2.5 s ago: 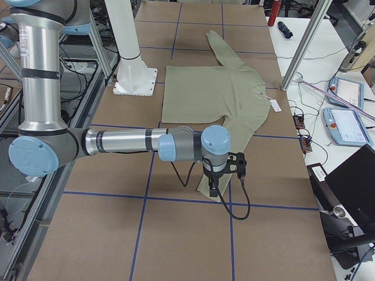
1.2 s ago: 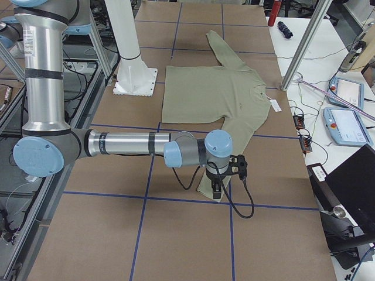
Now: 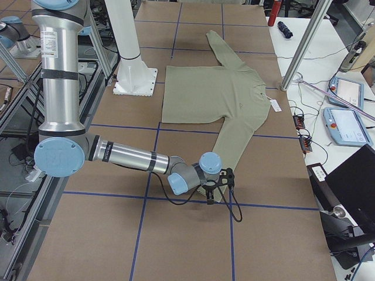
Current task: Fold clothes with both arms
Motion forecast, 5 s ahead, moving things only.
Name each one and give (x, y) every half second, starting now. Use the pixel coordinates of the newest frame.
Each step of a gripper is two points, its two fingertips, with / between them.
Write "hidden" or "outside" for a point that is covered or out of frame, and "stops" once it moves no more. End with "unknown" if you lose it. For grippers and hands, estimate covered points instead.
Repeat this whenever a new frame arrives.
olive green long-sleeve shirt: (220, 102) (220, 102) (220, 102) (220, 102) (220, 102) (220, 101) (219, 98) (217, 94) (215, 92) stops
robot's right gripper: (208, 183)/(209, 200) (207, 185)/(208, 203) (206, 186)/(208, 203) (207, 188)/(207, 202) (207, 190)/(208, 196) (213, 180)/(213, 181) (236, 140)/(236, 141) (246, 89)/(246, 90) (235, 59)/(235, 59) (223, 56)/(223, 56) (219, 52)/(221, 57)

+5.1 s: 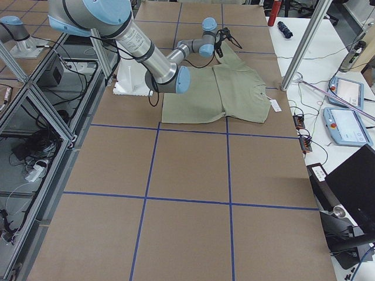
robot's left gripper: outside (220, 0)/(219, 5) (212, 18)/(214, 22) (209, 28)/(212, 32) (209, 29)/(212, 34) (209, 30)/(212, 34) (210, 33)/(211, 34) (210, 34)/(210, 34) (219, 38)/(219, 38) (231, 46)/(231, 46) (235, 64)/(235, 64)
robot's right gripper: (218, 51)/(221, 57) (218, 48)/(221, 58) (224, 67)/(225, 77) (229, 90)/(231, 101) (229, 95)/(232, 107) (229, 94)/(231, 106) (228, 95)/(230, 107) (227, 97)/(229, 109) (221, 108)/(224, 121) (213, 125)/(216, 139) (210, 132)/(213, 147)

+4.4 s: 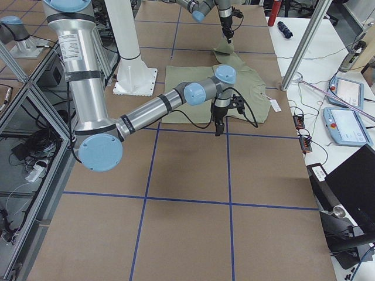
robot's left gripper: (228, 43)/(228, 43) (237, 59)/(237, 60) (223, 84)/(224, 84) (220, 95)/(220, 95) (213, 102)/(214, 102) (212, 100)/(219, 100) (212, 86)/(217, 89) (205, 59)/(206, 63) (198, 47)/(197, 52) stops
robot's right gripper: (214, 121)/(218, 135) (211, 131)/(213, 146) (210, 133)/(213, 148) (211, 133)/(213, 148) (211, 133)/(214, 147) (212, 131)/(215, 146) (215, 123)/(215, 137) (202, 114)/(201, 127) (179, 110)/(177, 122) (167, 114)/(165, 125) (165, 114)/(163, 125)

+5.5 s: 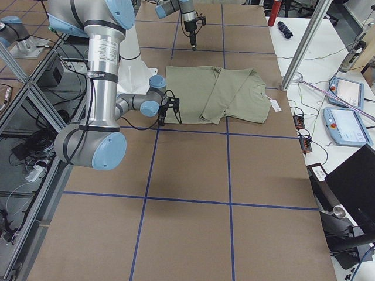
olive green long-sleeve shirt: (213, 95) (214, 95) (214, 95) (214, 95) (214, 95) (214, 95) (213, 93) (212, 91) (209, 90) stops
robot's left gripper: (195, 47)/(194, 51) (195, 47)/(194, 52) (190, 51)/(189, 56) (172, 59)/(172, 65) (168, 62)/(168, 68) (169, 62)/(170, 69) (169, 64)/(170, 69) (170, 66)/(170, 69) (169, 67)/(169, 68) (168, 61)/(168, 61) (157, 50)/(157, 50)
robot's right gripper: (165, 117)/(163, 126) (164, 120)/(164, 123) (165, 118)/(165, 118) (166, 114)/(166, 114) (167, 113)/(166, 114) (167, 114)/(167, 114) (167, 114)/(167, 114) (168, 114)/(168, 114) (168, 114)/(168, 114) (166, 109)/(166, 110) (152, 96)/(152, 97)

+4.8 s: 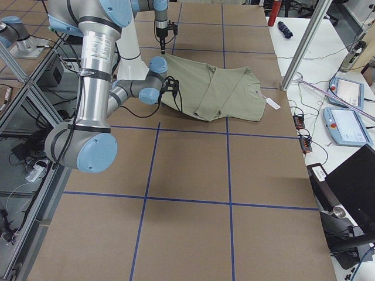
olive green long-sleeve shirt: (206, 90) (211, 90) (215, 91) (215, 91) (218, 89) (220, 89) stops
robot's left gripper: (163, 54)/(163, 55) (154, 46)/(154, 47) (167, 46)/(167, 46) (192, 44)/(192, 44) (212, 46)/(212, 46) (226, 54)/(226, 55) (228, 55)/(229, 55) (231, 54)/(231, 54) (235, 59)/(235, 59) (235, 56)/(237, 60) (232, 46)/(235, 53)
robot's right gripper: (159, 101)/(159, 101) (148, 93)/(148, 93) (165, 94)/(165, 95) (199, 91)/(199, 91) (226, 92)/(226, 93) (234, 101)/(234, 101) (241, 106)/(241, 107) (245, 104)/(245, 104) (247, 102)/(247, 103) (248, 100)/(246, 109) (232, 100)/(230, 112)

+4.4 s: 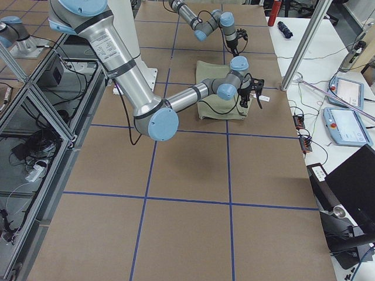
olive green long-sleeve shirt: (223, 90) (223, 90) (223, 91) (223, 91) (221, 91) (211, 96) (201, 100) (190, 103) (185, 105) stops
robot's left gripper: (235, 58)/(236, 60) (233, 48)/(236, 55) (229, 43)/(232, 49) (228, 42)/(230, 48) (227, 42)/(230, 48) (227, 42)/(230, 48) (227, 42)/(230, 48) (227, 42)/(229, 48) (216, 51)/(219, 57) (191, 65)/(195, 71) (186, 70)/(190, 76)
robot's right gripper: (248, 101)/(246, 107) (238, 98)/(236, 111) (215, 106)/(212, 118) (204, 109)/(201, 121) (201, 112)/(200, 117) (196, 114)/(195, 114) (164, 106)/(164, 107) (143, 102)/(143, 107) (154, 96)/(153, 108) (173, 89)/(172, 104) (177, 90)/(176, 104)

